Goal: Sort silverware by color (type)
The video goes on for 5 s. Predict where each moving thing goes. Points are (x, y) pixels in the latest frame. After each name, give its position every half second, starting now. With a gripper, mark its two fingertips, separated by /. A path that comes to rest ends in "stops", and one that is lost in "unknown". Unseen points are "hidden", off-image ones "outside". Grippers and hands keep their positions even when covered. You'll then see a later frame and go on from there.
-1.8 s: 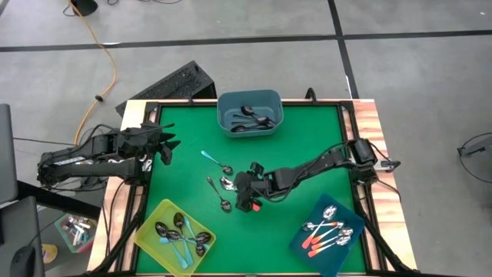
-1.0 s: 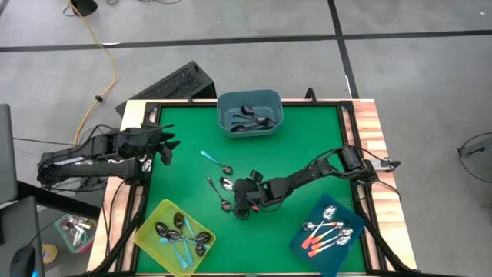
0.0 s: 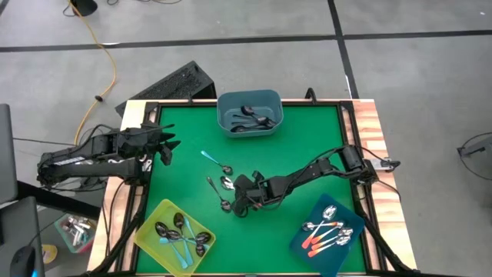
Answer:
orange-handled spoon: (240, 195) (239, 186) (250, 155) (290, 160) (320, 177) (324, 201) (325, 220) (324, 233) (332, 239) (336, 233) (330, 237)
robot's left gripper: (175, 136)/(180, 141) (175, 136)/(180, 142) (175, 136)/(180, 141) (175, 135)/(180, 141) (175, 135)/(180, 141) (175, 135)/(180, 140) (174, 133)/(179, 138) (172, 131)/(178, 136) (170, 128)/(176, 132) stops
robot's right gripper: (237, 195)/(238, 194) (234, 185)/(234, 184) (244, 155)/(244, 155) (283, 160)/(284, 160) (314, 179)/(315, 179) (325, 200)/(326, 199) (324, 221)/(324, 220) (323, 223)/(323, 222) (326, 243)/(326, 242) (334, 236)/(334, 236) (328, 246)/(328, 245)

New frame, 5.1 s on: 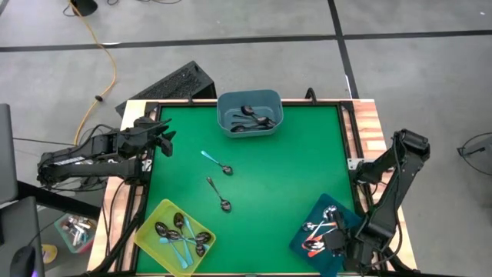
robot's left gripper: (169, 127)/(175, 132) (169, 127)/(175, 131) (168, 126)/(175, 130) (168, 126)/(175, 130) (168, 126)/(175, 130) (168, 126)/(175, 130) (168, 126)/(175, 130) (171, 129)/(177, 133) (175, 135)/(180, 141) (177, 140)/(181, 146) (177, 140)/(181, 146)
robot's right gripper: (329, 246)/(329, 246) (328, 244)/(328, 243) (325, 240)/(324, 239) (324, 237)/(324, 237) (325, 237)/(324, 235) (325, 239)/(323, 232) (327, 246)/(324, 233) (328, 250)/(325, 237) (323, 241)/(322, 228) (292, 217)/(293, 205) (245, 178)/(249, 168)

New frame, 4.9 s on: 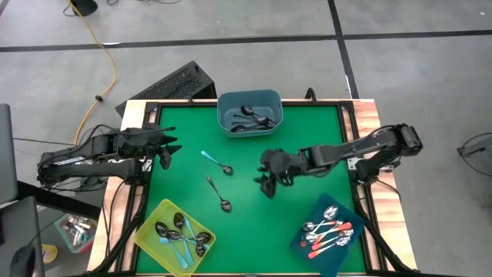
blue-handled spoon: (218, 163) (218, 163) (218, 163) (218, 163) (218, 163) (218, 163) (218, 164) (218, 164) (215, 165) (209, 169) (197, 177)
robot's right gripper: (254, 182)/(258, 173) (229, 175)/(233, 166) (215, 174)/(219, 166) (212, 166)/(217, 158) (214, 168)/(218, 159) (214, 163)/(219, 155) (218, 170)/(223, 162) (222, 169)/(222, 168) (219, 168)/(219, 168) (213, 170)/(213, 170) (202, 175)/(202, 175)

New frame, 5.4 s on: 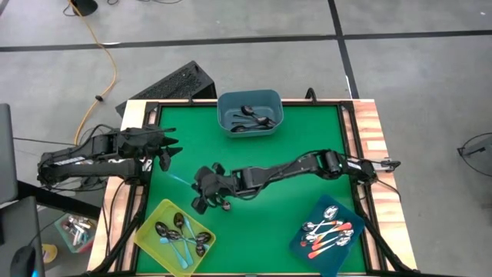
blue-handled spoon: (187, 184) (178, 201) (175, 210) (173, 212) (167, 219) (171, 222) (174, 225) (174, 227) (174, 229) (174, 232) (180, 237)
robot's right gripper: (191, 187)/(192, 187) (184, 204)/(184, 204) (182, 215)/(182, 214) (179, 217)/(179, 217) (173, 223)/(173, 223) (177, 227)/(177, 227) (181, 230)/(181, 230) (179, 234)/(179, 234) stops

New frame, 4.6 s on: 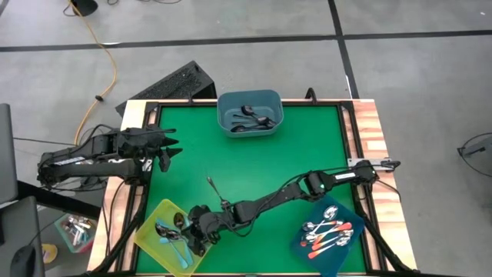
black spoon: (219, 195) (219, 195) (219, 195) (219, 195) (219, 195) (219, 195) (219, 195) (229, 185) (236, 177) stops
robot's right gripper: (180, 233)/(181, 232) (180, 235)/(181, 231) (176, 230)/(178, 225) (180, 209)/(182, 203) (216, 185)/(219, 180) (216, 191)/(222, 184) (209, 197)/(216, 189) (212, 199)/(219, 192) (221, 187)/(228, 178) (234, 183)/(239, 173) (240, 188)/(243, 178)

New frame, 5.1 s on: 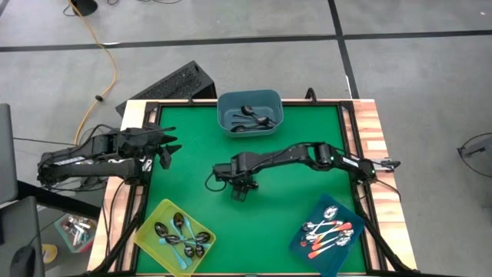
black spoon: (240, 176) (240, 176) (239, 176) (236, 176) (232, 178) (231, 178) (230, 178) (230, 162) (229, 144) (232, 127) (236, 115)
robot's right gripper: (242, 188)/(245, 178) (241, 186)/(242, 180) (240, 184)/(241, 180) (241, 184)/(241, 183) (234, 184)/(234, 183) (228, 185)/(228, 185) (230, 184)/(231, 184) (232, 167)/(232, 167) (229, 147)/(229, 147) (233, 132)/(233, 131) (238, 111)/(238, 111)

